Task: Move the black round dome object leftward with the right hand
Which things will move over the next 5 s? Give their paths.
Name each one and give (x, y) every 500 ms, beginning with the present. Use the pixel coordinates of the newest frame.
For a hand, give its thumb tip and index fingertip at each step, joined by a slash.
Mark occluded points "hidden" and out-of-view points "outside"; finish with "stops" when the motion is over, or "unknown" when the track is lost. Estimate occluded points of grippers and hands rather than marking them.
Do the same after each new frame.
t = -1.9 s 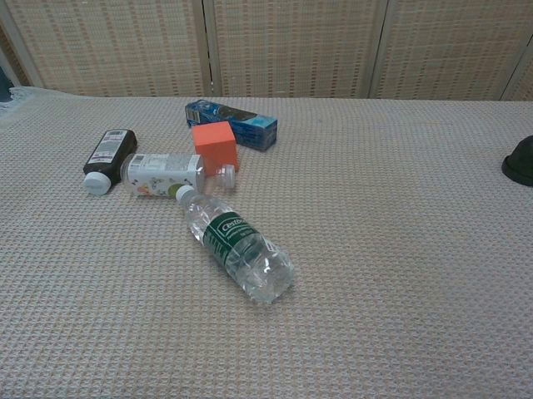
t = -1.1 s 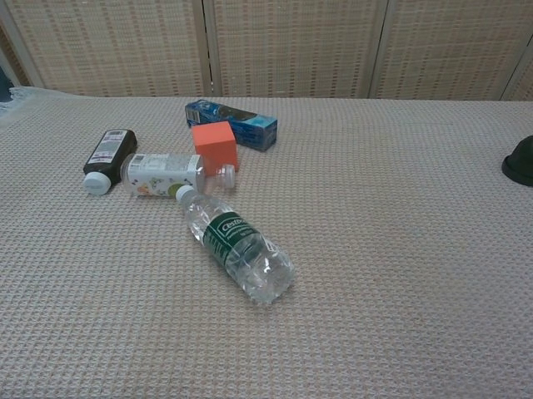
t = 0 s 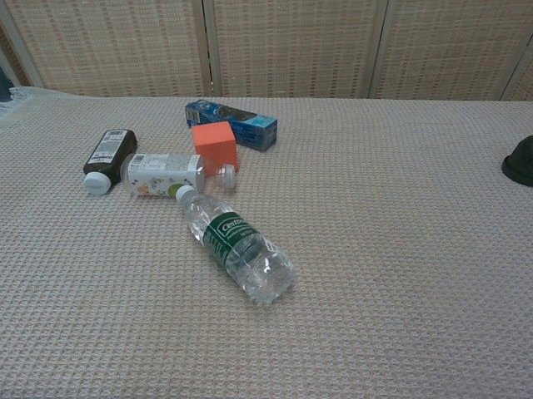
black dome dice cup: (530, 159) (530, 159) (530, 159) (530, 159) (530, 159) (529, 160) (529, 160) (529, 160) (528, 160) (524, 160) (491, 149)
black round dice tray: (525, 170) (525, 170) (525, 170) (525, 170) (525, 171) (525, 172) (525, 172) (525, 172) (524, 172) (519, 172) (483, 161)

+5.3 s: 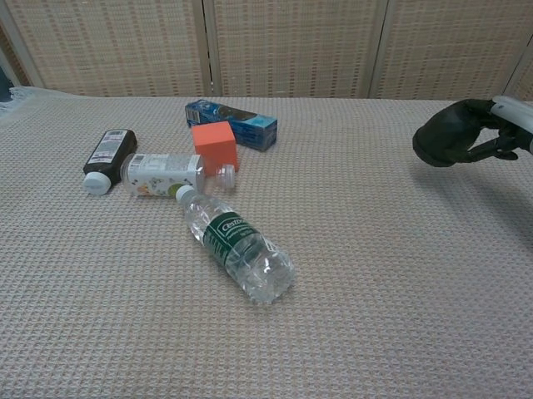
black dome dice cup: (449, 133) (456, 161) (452, 131) (451, 125) (454, 150) (442, 158) (461, 113) (453, 121) (434, 160) (444, 163) (431, 193)
black round dice tray: (436, 145) (447, 178) (439, 148) (439, 141) (447, 166) (435, 174) (448, 130) (440, 138) (425, 175) (436, 179) (422, 209)
right robot hand: (447, 155)/(450, 107) (456, 186)/(448, 133) (450, 157)/(448, 102) (452, 151)/(447, 95) (458, 175)/(441, 123) (447, 182)/(429, 130) (460, 137)/(459, 80) (453, 143)/(454, 89) (438, 181)/(427, 133) (448, 188)/(430, 138) (438, 217)/(425, 163)

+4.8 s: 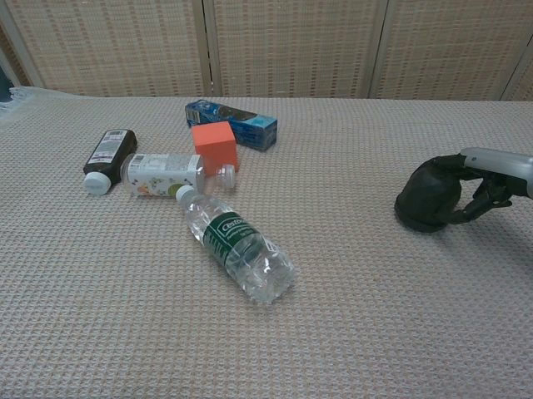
black dome dice cup: (430, 194) (432, 191) (437, 193) (434, 197) (433, 199) (431, 198) (432, 196) (436, 192) (438, 186) (449, 174) (494, 187)
black round dice tray: (421, 211) (424, 206) (430, 209) (429, 211) (428, 212) (427, 211) (429, 209) (432, 206) stops
right robot hand: (436, 217)/(426, 164) (441, 216)/(425, 163) (446, 219)/(429, 165) (451, 218)/(424, 152) (457, 202)/(418, 143) (454, 201)/(411, 163) (454, 199)/(414, 174) (457, 196)/(420, 173) (458, 187)/(424, 165) (473, 172)/(436, 150) (517, 186)/(477, 158)

